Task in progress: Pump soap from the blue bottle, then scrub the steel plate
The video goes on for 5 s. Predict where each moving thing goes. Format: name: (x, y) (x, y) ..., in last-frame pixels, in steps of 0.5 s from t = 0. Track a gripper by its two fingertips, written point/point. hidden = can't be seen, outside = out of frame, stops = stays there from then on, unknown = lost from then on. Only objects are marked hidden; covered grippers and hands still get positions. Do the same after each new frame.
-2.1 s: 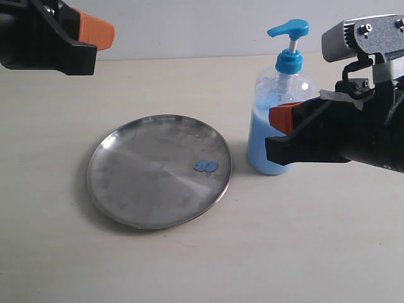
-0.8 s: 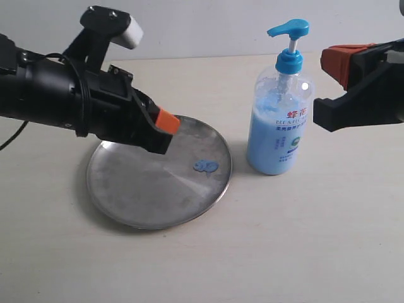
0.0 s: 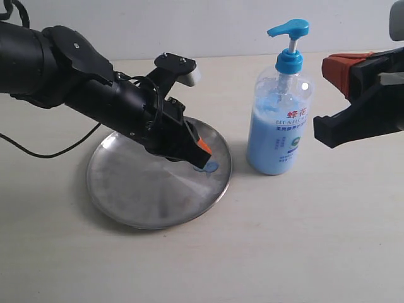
left gripper: (208, 155)/(210, 152) (203, 166)/(206, 163) (206, 168)/(209, 165) (206, 165)/(209, 163) (206, 166)/(209, 163) (206, 167)/(209, 164) (201, 165)/(204, 163) (199, 168)/(202, 165) (209, 173)/(212, 170) (203, 167)/(207, 164) (201, 167)/(204, 164)
right gripper: (324, 69)/(325, 64) (330, 75)/(331, 70) (330, 74)/(331, 69) (329, 76)/(330, 70) (329, 76)/(330, 71) (328, 76)/(330, 71) stops

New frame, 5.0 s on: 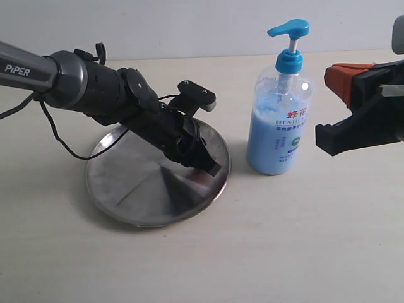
left gripper: (201, 167)/(204, 164) (203, 162)/(206, 160) (203, 160)/(206, 158) (199, 164)/(203, 162) (201, 158)/(204, 156) (201, 158)/(205, 156) (201, 159)/(205, 157) (195, 158)/(199, 156) (197, 164)/(200, 162) (203, 169)/(206, 167) (205, 160)/(208, 158)

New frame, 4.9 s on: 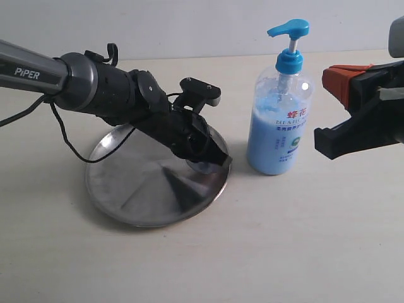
left gripper: (208, 162)/(211, 160) (193, 154)/(196, 153) (199, 168)/(203, 167) (207, 167)/(211, 166) (199, 158)/(203, 157) (201, 166)/(205, 165) (196, 163)/(200, 162) (196, 157)/(199, 156) (200, 161)/(203, 160) (203, 169)/(206, 167) (200, 164)/(203, 163)

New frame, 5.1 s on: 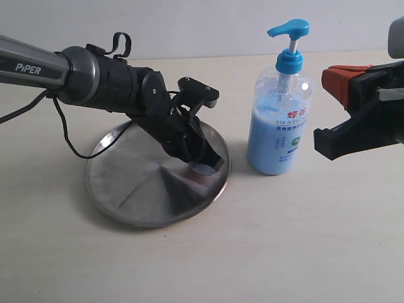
left gripper: (199, 163)/(203, 162) (203, 161)/(206, 159) (201, 165)/(205, 163) (202, 157)/(205, 155) (201, 143)/(204, 141) (193, 123)/(196, 121) (172, 98)/(174, 95) (121, 73)/(122, 68) outside outside outside
right gripper: (323, 80)/(324, 75) (323, 81)/(324, 76) (323, 81)/(324, 76) (322, 82)/(324, 77) (322, 82)/(323, 77) (326, 87)/(327, 82) (303, 91)/(305, 86) (280, 101)/(281, 95) outside outside outside

